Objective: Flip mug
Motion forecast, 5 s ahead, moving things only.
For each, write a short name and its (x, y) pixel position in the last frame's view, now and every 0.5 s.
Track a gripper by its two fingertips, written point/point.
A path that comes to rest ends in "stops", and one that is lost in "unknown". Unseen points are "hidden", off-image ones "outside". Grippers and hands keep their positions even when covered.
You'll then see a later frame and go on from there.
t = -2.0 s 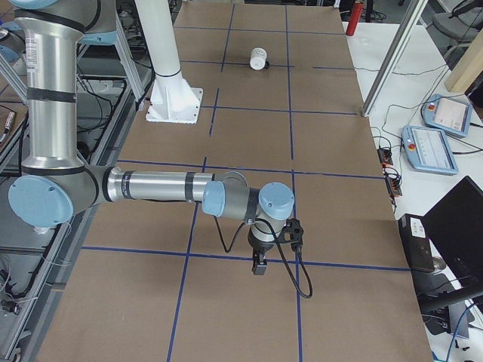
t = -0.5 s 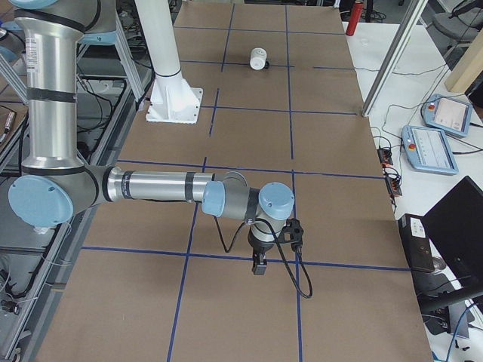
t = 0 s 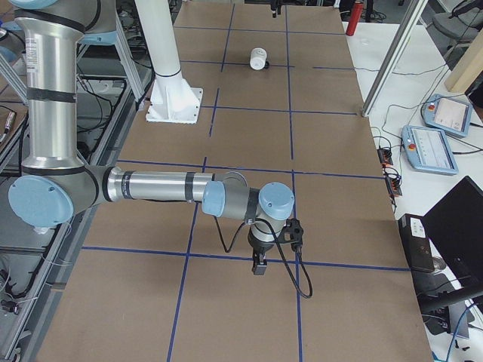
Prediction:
white mug: (259, 59) (259, 59) (259, 59) (259, 59) (259, 59) (259, 59) (258, 58) (258, 58) (259, 60) (263, 65) (265, 72)
right gripper: (274, 17)/(279, 14) (269, 28)/(274, 27) (266, 35)/(270, 35) (264, 40)/(267, 41) (262, 44)/(263, 47) (260, 48)/(260, 51) (258, 50)/(258, 54) (256, 53)/(256, 56) (259, 58)/(259, 61) (265, 63)/(264, 67) (269, 72)/(268, 76)

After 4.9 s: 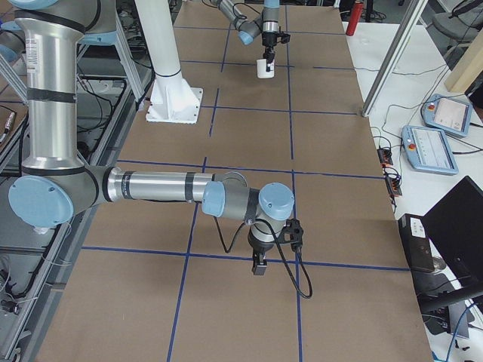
white mug: (265, 69) (264, 83) (262, 93) (257, 96) (252, 99) stops
right gripper: (269, 68)/(268, 72) (269, 84)/(268, 87) (267, 95)/(266, 99) (261, 99)/(259, 103) (256, 103)/(253, 107) (255, 101)/(253, 104) (258, 96)/(256, 99) (260, 91)/(259, 94) (268, 74)/(267, 77) (276, 54)/(276, 56) outside

